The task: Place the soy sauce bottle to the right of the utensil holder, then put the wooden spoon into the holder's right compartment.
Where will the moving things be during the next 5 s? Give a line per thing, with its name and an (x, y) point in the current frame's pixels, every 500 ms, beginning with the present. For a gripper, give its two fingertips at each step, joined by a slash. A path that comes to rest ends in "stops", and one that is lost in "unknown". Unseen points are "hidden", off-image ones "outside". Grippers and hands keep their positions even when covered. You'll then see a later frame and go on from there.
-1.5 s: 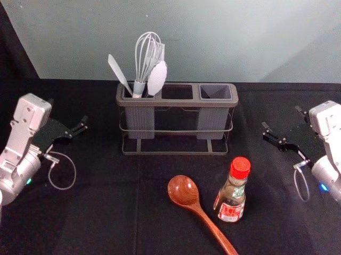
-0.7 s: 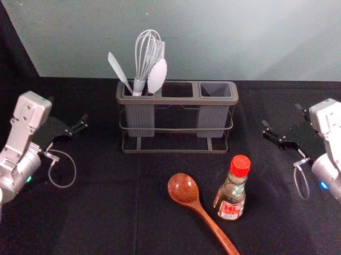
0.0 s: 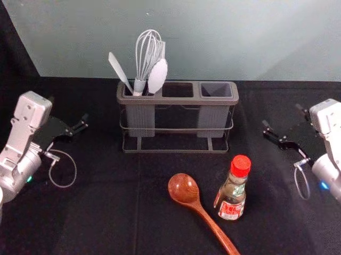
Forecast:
robot's right gripper: (266, 130)/(297, 114) (266, 130)/(297, 114) (266, 130)/(297, 114) (266, 130)/(297, 114) (266, 130)/(297, 114) (268, 134)/(299, 117) (266, 154)/(298, 135) (273, 174)/(307, 155) (263, 188)/(296, 167) (245, 193)/(277, 170) (229, 185)/(260, 163)

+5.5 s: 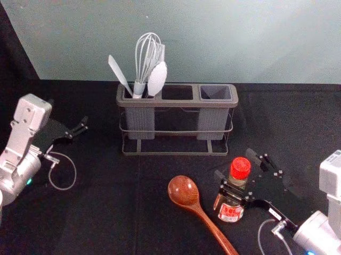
soy sauce bottle with red cap: (233, 191) (233, 191) (233, 191) (237, 186) (247, 176) (258, 165) (265, 150) (264, 134) (259, 125) (255, 123) (252, 121)
robot's right gripper: (218, 179)/(248, 157) (216, 177)/(247, 156) (221, 177)/(244, 161) (232, 173)/(245, 165) (237, 167)/(250, 158) (256, 151)/(269, 143) (266, 132)/(278, 125) (260, 115)/(272, 108) (256, 107)/(268, 102) (254, 104)/(265, 99) (250, 103)/(262, 98)

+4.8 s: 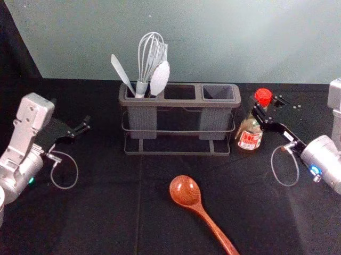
robot's right gripper: (251, 103)/(262, 99) (247, 105)/(263, 98) (249, 100)/(278, 88) (253, 108)/(285, 93) (234, 136)/(266, 118) (205, 162)/(236, 143) (190, 174)/(220, 154) (189, 174)/(220, 154) (186, 176)/(216, 156) (178, 183)/(208, 163) (176, 195)/(204, 174)

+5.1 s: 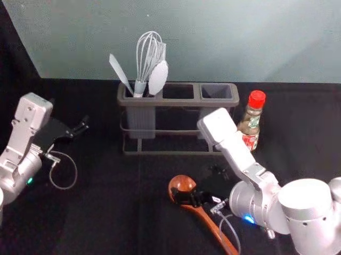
wooden spoon: (199, 209) (199, 209) (199, 209) (199, 209) (199, 210) (199, 210) (198, 211) (198, 210) (203, 205) (209, 197) (220, 183)
robot's right gripper: (176, 197)/(204, 176) (171, 203)/(198, 182) (168, 205)/(194, 183) (168, 207)/(194, 185) (168, 208)/(194, 186) (169, 209)/(195, 187) (169, 208)/(195, 186) (170, 205)/(192, 187) (174, 200)/(196, 181) (179, 192)/(202, 171) (190, 178)/(215, 157)

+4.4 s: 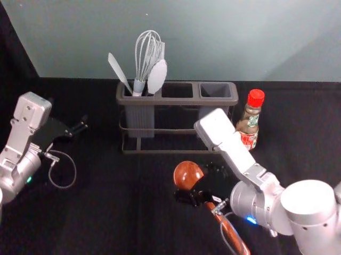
wooden spoon: (207, 200) (218, 186) (230, 172) (241, 159) (249, 151) (253, 148) (254, 148) (252, 138) (249, 103) (240, 73) (230, 46)
robot's right gripper: (177, 194)/(200, 174) (187, 181)/(212, 159) (200, 163)/(227, 142) (215, 144)/(246, 125) (228, 133)/(262, 114) (230, 133)/(264, 114) (230, 132)/(264, 114) (226, 119)/(260, 100) (223, 85)/(257, 65) (214, 55)/(248, 32) (205, 33)/(237, 12)

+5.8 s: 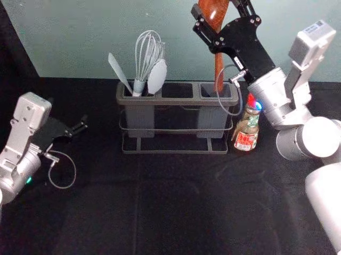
wooden spoon: (216, 25) (214, 41) (214, 58) (215, 68) (212, 74) (209, 80) (206, 84) stops
robot's right gripper: (197, 15)/outside (196, 29)/(226, 14) (197, 46)/(226, 32) (200, 55)/(229, 41) (200, 62)/(228, 48) (198, 61)/(232, 45) (215, 46)/(252, 29) (245, 40)/(286, 20) (273, 42)/(315, 21) (299, 58)/(340, 41) (295, 89)/(331, 75)

